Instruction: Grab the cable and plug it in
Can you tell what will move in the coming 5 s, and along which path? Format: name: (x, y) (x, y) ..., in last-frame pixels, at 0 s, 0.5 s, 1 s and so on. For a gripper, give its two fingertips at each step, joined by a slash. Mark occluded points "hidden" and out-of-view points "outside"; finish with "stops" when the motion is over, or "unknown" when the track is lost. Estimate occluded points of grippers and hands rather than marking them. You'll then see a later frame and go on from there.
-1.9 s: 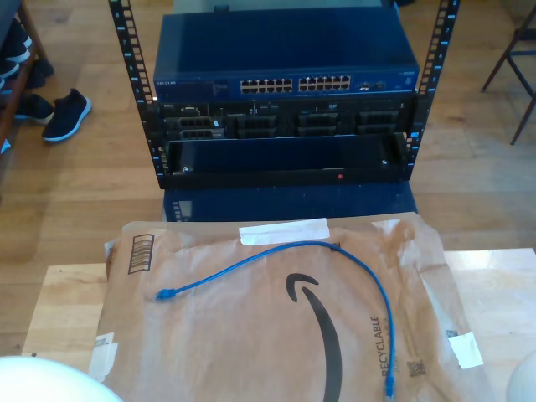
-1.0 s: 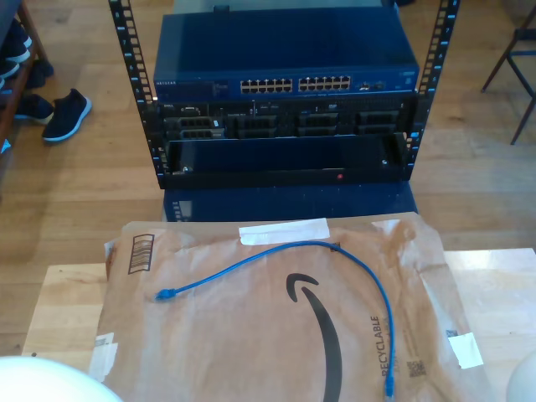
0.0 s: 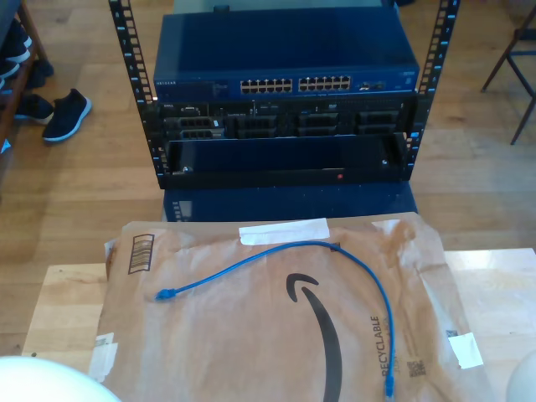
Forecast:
blue ethernet cable: (307, 283) (307, 283) (307, 283) (307, 283) (307, 283) (307, 283) (307, 283) (311, 286) (323, 294) (322, 293) (312, 286)
robot's left gripper: outside outside outside outside (33, 396)/(37, 345) (101, 357)/(107, 309) (111, 347)/(115, 300) (111, 345)/(115, 299) (173, 279)/(175, 234) (183, 242)/(192, 193) (189, 237)/(195, 204)
robot's right gripper: outside outside outside (500, 278)/(533, 330) (255, 249)/(275, 290) (221, 247)/(232, 289) (210, 264)/(222, 300) (213, 276)/(214, 280) (281, 280)/(281, 284) (260, 250)/(261, 254) (257, 250)/(258, 255)

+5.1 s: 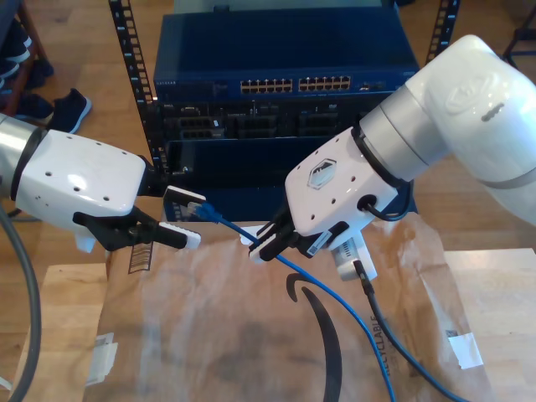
blue ethernet cable: (310, 285) (310, 285) (310, 285) (312, 286) (299, 289) (295, 276) (295, 275) (296, 278) stops
robot's left gripper: (188, 237)/(195, 205) (188, 221)/(192, 199) (192, 221)/(195, 207) (195, 219)/(196, 212) (196, 225)/(197, 221) (159, 196)/(162, 195) (152, 198)/(158, 198) (148, 204)/(154, 204) (154, 209)/(160, 209) (158, 210)/(165, 211) (159, 210)/(165, 210)
robot's right gripper: (258, 251)/(258, 256) (257, 252)/(258, 256) (257, 252)/(257, 256) (257, 252)/(257, 256) (277, 174)/(281, 232) (229, 144)/(231, 222) (199, 159)/(204, 241) (186, 168)/(193, 248) (176, 173)/(182, 241) (177, 186)/(181, 229) (179, 190)/(181, 222)

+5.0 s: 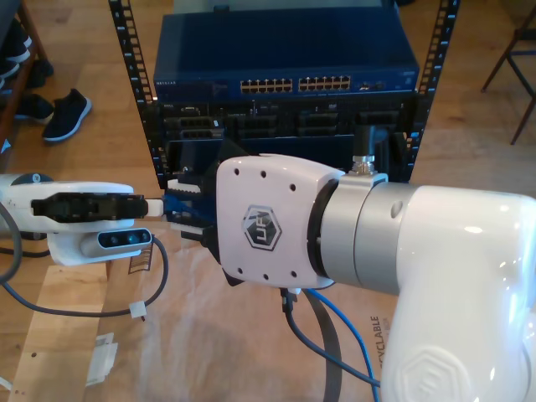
blue ethernet cable: (296, 281) (296, 282) (308, 272) (354, 269) (399, 266) (433, 264) (431, 266) (430, 268) (426, 268) (410, 260) (398, 255)
robot's left gripper: (159, 210)/(165, 210) (158, 209)/(165, 209) (136, 203)/(173, 203) (60, 214)/(93, 204) outside outside outside outside outside outside outside
robot's right gripper: (179, 190)/(181, 222) (178, 197)/(179, 217) (177, 202)/(178, 212) (271, 145)/(270, 154) (362, 145)/(363, 151) (367, 150)/(368, 156) (373, 154)/(374, 160) (372, 158)/(373, 164) (366, 153)/(367, 159) (342, 139)/(343, 144) (334, 126)/(335, 132)

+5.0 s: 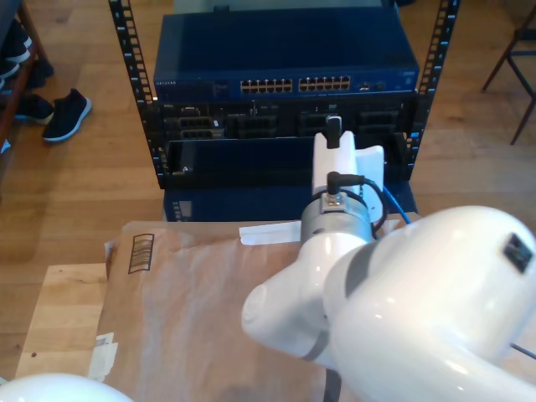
blue ethernet cable: (398, 255) (373, 250) (369, 272) (368, 274) (373, 268) (379, 266) (380, 257) (382, 246) (383, 240) (383, 236) (384, 233)
robot's right gripper: (334, 126)/(335, 132) (304, 114)/(304, 120) (286, 141)/(287, 147) (275, 151)/(276, 157) (306, 106)/(306, 111) (335, 103)/(334, 109) (350, 105)/(349, 110) (356, 104)/(355, 108) (355, 93)/(354, 97) stops

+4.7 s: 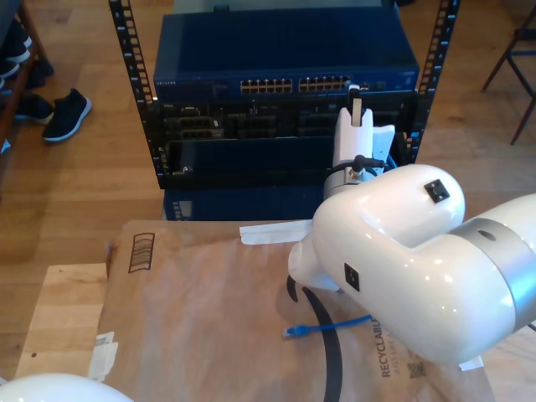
robot's right gripper: (354, 92)/(353, 97) (354, 90)/(353, 94) (353, 91)/(353, 95) (352, 89)/(352, 94) (351, 87)/(350, 91) (351, 89)/(350, 94) (351, 83)/(350, 87) (355, 85)/(353, 100) (355, 152)/(359, 184) (454, 163)/(494, 202) outside

